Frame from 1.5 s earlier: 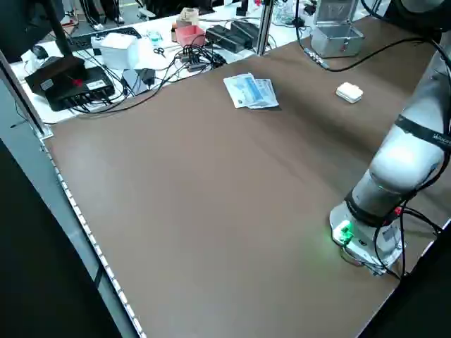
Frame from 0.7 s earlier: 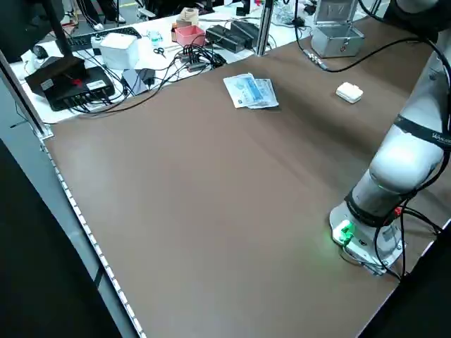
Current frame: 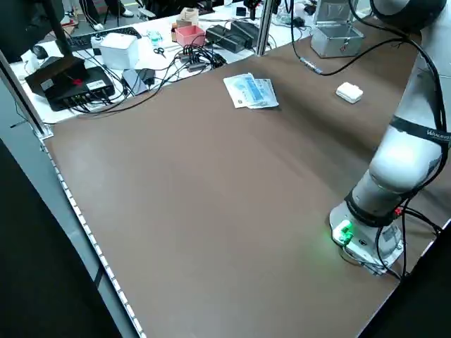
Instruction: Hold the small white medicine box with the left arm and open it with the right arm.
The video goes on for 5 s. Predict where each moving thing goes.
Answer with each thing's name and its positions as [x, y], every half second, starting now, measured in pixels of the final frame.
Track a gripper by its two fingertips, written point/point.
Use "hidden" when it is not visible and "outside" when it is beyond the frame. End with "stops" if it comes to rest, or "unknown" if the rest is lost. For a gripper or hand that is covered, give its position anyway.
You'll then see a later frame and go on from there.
left gripper: [251, 20]/[254, 18] [255, 25]/[259, 23] [259, 30]/[264, 29] [267, 40]/[274, 37] [275, 49]/[285, 45] [285, 59]/[296, 53] [295, 69]/[307, 61] [305, 78]/[319, 69] [317, 85]/[330, 75] [326, 91]/[340, 80] [332, 94]/[347, 83]
right gripper: outside outside outside outside [356, 51]/[366, 54] [354, 58]/[365, 62] [352, 67]/[362, 71] [350, 75]/[361, 80] [349, 78]/[359, 83] [348, 81]/[359, 86] [348, 82]/[358, 87]

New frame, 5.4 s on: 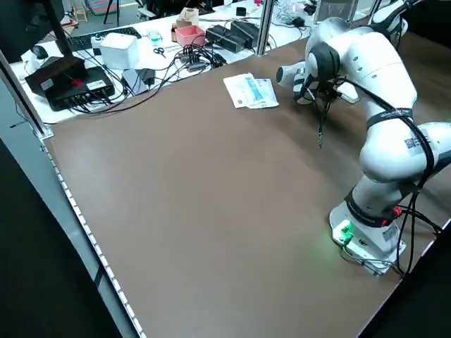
left gripper: [337, 96]/[352, 85] [339, 97]/[353, 86] [341, 98]/[353, 87] [342, 98]/[353, 88] [343, 98]/[353, 88] [343, 97]/[353, 88] [342, 98]/[353, 88] [341, 98]/[353, 87] [335, 97]/[348, 85] [329, 95]/[343, 83] [321, 93]/[336, 81]

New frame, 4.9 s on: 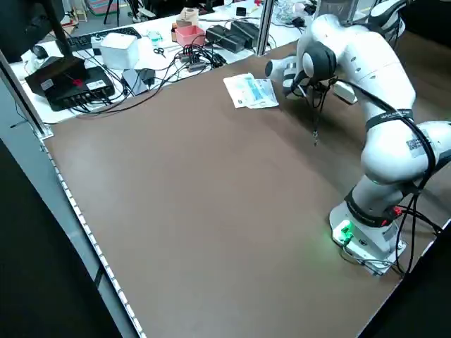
left gripper: [324, 94]/[339, 82] [310, 90]/[326, 77] [297, 86]/[313, 73] [283, 81]/[301, 68] [269, 70]/[289, 60] [259, 65]/[280, 57] [249, 60]/[271, 55] [241, 57]/[263, 54] [236, 60]/[259, 57] [233, 59]/[256, 57] [237, 45]/[259, 41]
right gripper: [350, 88]/[356, 92] [348, 93]/[353, 94] [345, 98]/[349, 97] [343, 103]/[346, 100] [340, 99]/[343, 96] [336, 79]/[341, 77] [333, 60]/[338, 58] [331, 46]/[337, 45] outside outside outside

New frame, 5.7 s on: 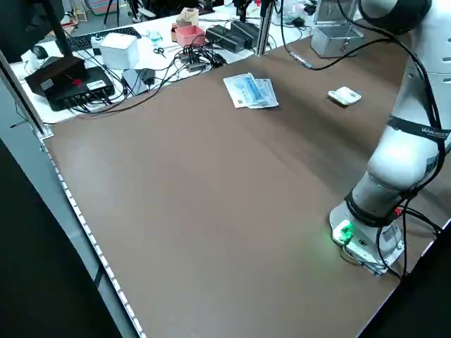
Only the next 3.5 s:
left gripper: [242, 23]/[263, 18] [238, 18]/[258, 12] [234, 13]/[254, 6] [232, 11]/[252, 5] [229, 10]/[251, 4] outside outside outside

